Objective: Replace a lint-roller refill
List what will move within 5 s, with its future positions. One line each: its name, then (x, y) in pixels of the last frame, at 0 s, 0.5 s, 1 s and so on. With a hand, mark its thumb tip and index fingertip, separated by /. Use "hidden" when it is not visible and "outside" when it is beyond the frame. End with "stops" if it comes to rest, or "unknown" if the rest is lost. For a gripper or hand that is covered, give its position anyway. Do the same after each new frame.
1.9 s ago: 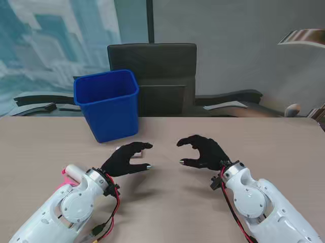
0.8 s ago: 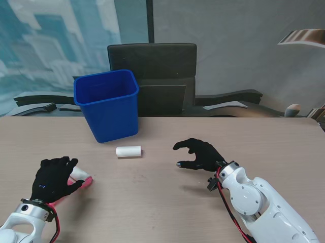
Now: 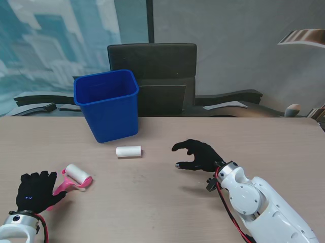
pink lint-roller handle: (69, 188) (69, 188) (74, 185) (100, 180) (117, 183) (126, 185) (134, 187) (134, 189) (135, 188) (138, 185) (143, 180)
white lint roll with pink ends: (78, 175) (78, 175) (88, 179) (116, 178) (132, 188) (141, 192) (149, 196) (149, 200) (149, 200) (151, 199) (154, 196)
left black-gloved robot hand: (66, 193)/(54, 173) (70, 191)/(59, 175) (75, 190)/(71, 180) (101, 185)/(99, 173) (117, 183)/(121, 174) (126, 184)/(132, 176) (133, 186)/(141, 178) (133, 187)/(141, 179) (133, 186)/(142, 179) (133, 182)/(145, 167) (133, 171)/(142, 141)
right black-gloved robot hand: (176, 166)/(172, 150) (175, 166)/(171, 150) (174, 166)/(172, 152) (167, 164)/(162, 150) (162, 162)/(153, 148) (155, 168)/(143, 156) (150, 176)/(138, 170) (151, 183)/(142, 178) (150, 187)/(145, 180) (149, 184)/(147, 177) (152, 182)/(152, 175)

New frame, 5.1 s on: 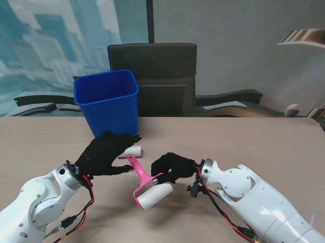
pink lint-roller handle: (144, 180) (165, 145) (169, 126) (168, 119) (166, 123) (162, 125) (158, 128) (158, 131) (160, 138) (162, 147) (164, 155)
white lint roll with pink ends: (155, 195) (166, 163) (167, 146) (164, 140) (157, 140) (149, 137) (142, 137) (143, 139) (147, 147) (151, 158) (155, 168)
left black-gloved robot hand: (133, 169)/(141, 137) (129, 162)/(124, 129) (149, 159)/(143, 141) (167, 156)/(163, 148) (162, 145)/(156, 145) (156, 139)/(147, 136) (154, 139)/(139, 130) (155, 144)/(138, 130) (157, 155)/(143, 136) (160, 169)/(150, 144) (163, 180)/(155, 150)
right black-gloved robot hand: (153, 181)/(152, 175) (169, 154)/(172, 148) (173, 138)/(176, 133) (171, 132)/(174, 127) (166, 136)/(171, 130) (160, 141)/(166, 134) (154, 148)/(160, 140) (160, 161)/(162, 154) (168, 165)/(165, 156) (172, 162)/(165, 146) (174, 160)/(163, 139)

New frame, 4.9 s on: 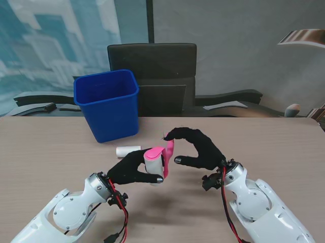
pink lint-roller handle: (164, 154) (166, 160) (167, 159) (170, 159) (170, 160) (170, 160) (171, 160) (172, 160) (173, 161) (175, 162) (179, 162)
white lint roll with pink ends: (154, 168) (157, 171) (158, 171) (160, 172) (160, 172) (160, 171) (159, 169) (159, 168) (160, 169) (159, 171) (157, 168)
left black-gloved robot hand: (162, 180)/(155, 150) (164, 184)/(157, 152) (165, 183)/(158, 152) (168, 185)/(160, 153) (168, 184)/(160, 153) (167, 183)/(160, 152) (167, 180)/(159, 151) (169, 178)/(160, 150) (170, 180)/(159, 152) (170, 185)/(157, 157) (166, 182)/(159, 153)
right black-gloved robot hand: (175, 160)/(165, 139) (170, 158)/(156, 142) (168, 156)/(158, 144) (172, 154)/(162, 143) (170, 154)/(160, 144) (169, 155)/(159, 146) (168, 154)/(161, 147) (167, 154)/(162, 147) (167, 157)/(162, 149) (167, 160)/(160, 150) (165, 163)/(159, 151)

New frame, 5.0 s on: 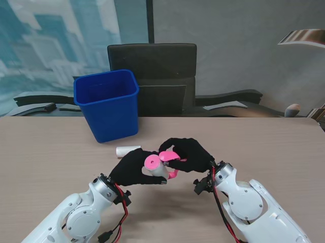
pink lint-roller handle: (179, 162) (194, 165) (195, 165) (196, 166) (196, 166) (196, 166) (200, 164) (199, 165) stops
white lint roll with pink ends: (157, 168) (139, 133) (127, 97) (120, 82) hidden hidden hidden hidden hidden hidden hidden
left black-gloved robot hand: (166, 182)/(159, 153) (150, 146)/(136, 120) (137, 109)/(123, 84) (126, 92)/(115, 70) (124, 88)/(117, 62) (122, 92)/(118, 64) (135, 140)/(134, 111) (134, 156)/(136, 134) (134, 160)/(136, 143) (132, 159)/(134, 143) (132, 158)/(134, 142)
right black-gloved robot hand: (165, 163)/(159, 151) (174, 162)/(182, 156) (175, 162)/(183, 157) (175, 162)/(183, 157) (175, 163)/(182, 157) (176, 163)/(183, 159) (181, 158)/(187, 164) (180, 159)/(187, 167) stops

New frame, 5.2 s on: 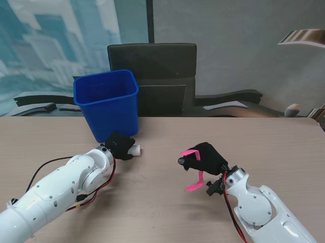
pink lint-roller handle: (199, 167) (199, 167) (200, 167) (197, 166) (192, 165) (189, 163) (190, 162) (191, 160) stops
white lint roll with pink ends: (128, 150) (128, 151) (130, 154) (140, 154) (155, 151) (163, 151) (168, 155) (172, 158) (174, 159) (176, 160) (176, 161)
left black-gloved robot hand: (133, 156)/(135, 141) (133, 158)/(136, 142) (133, 161)/(133, 143) (145, 159)/(137, 142) (160, 153)/(148, 138) (167, 151)/(155, 139) (172, 154)/(160, 142) (175, 156)/(164, 144) (177, 157)/(165, 145) (178, 158)/(166, 146) (178, 160)/(166, 147)
right black-gloved robot hand: (179, 160)/(186, 169) (179, 160)/(186, 169) (180, 163)/(186, 164) (180, 158)/(184, 163) (177, 150)/(180, 166) (175, 149)/(178, 163) (176, 147)/(179, 161) (177, 145)/(182, 158) (177, 144)/(182, 156) (177, 144)/(183, 155) (177, 145)/(183, 153)

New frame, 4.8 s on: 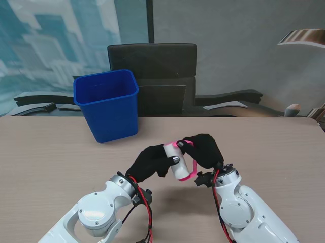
white lint roll with pink ends: (177, 161) (175, 161) (176, 161) (176, 161) (178, 163) (179, 163) (178, 163) (179, 164) (178, 164) (174, 161) (169, 156)
left black-gloved robot hand: (179, 159)/(167, 147) (177, 160)/(165, 147) (178, 160)/(166, 146) (178, 160)/(166, 147) (180, 162)/(168, 148) (181, 163)/(169, 147) (181, 163)/(169, 147) (182, 166)/(170, 148) (181, 165)/(169, 148) (178, 164)/(166, 145) (173, 162)/(162, 142)
right black-gloved robot hand: (178, 143)/(183, 154) (174, 148)/(182, 151) (172, 153)/(181, 149) (171, 151)/(181, 149) (172, 149)/(182, 149) (174, 147)/(183, 150) (176, 145)/(183, 151) (181, 141)/(184, 150) (180, 141)/(183, 150) (177, 143)/(182, 146) (176, 145)/(179, 139)

